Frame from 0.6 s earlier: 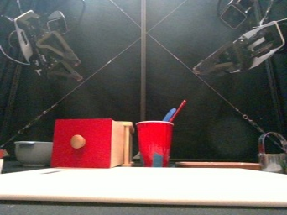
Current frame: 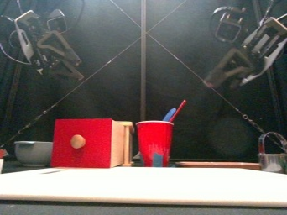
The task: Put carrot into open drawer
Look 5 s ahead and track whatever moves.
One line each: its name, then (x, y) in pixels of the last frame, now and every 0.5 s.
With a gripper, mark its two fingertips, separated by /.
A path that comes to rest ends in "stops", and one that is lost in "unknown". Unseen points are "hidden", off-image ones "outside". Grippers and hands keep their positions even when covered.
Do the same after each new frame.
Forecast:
orange toy carrot: hidden hidden hidden hidden hidden (233, 97) (154, 96) (128, 102) (115, 111) (105, 119) (103, 127)
left gripper: (80, 62)/(83, 78) (80, 63)/(83, 78) (81, 64)/(84, 78) (80, 64)/(84, 78) (79, 65)/(83, 79) (78, 66)/(82, 80) (77, 70)/(81, 83) (77, 72)/(80, 85) (76, 74)/(79, 86) (76, 75)/(78, 88) (75, 77)/(78, 90)
right gripper: (204, 82)/(209, 87) outside outside outside outside (208, 88)/(226, 89) (143, 84)/(158, 91) (119, 91)/(134, 98) (107, 101)/(122, 107) (95, 107)/(111, 115) (88, 102)/(105, 117)

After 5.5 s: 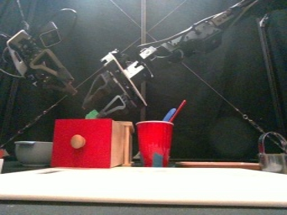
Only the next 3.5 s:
right gripper: (83, 108)/(97, 117) (91, 114)/(94, 117) (94, 123)/(97, 125) (89, 122)/(92, 125) (78, 115)/(81, 118) (84, 125)/(87, 127) (89, 116)/(92, 118) (91, 110)/(95, 112)

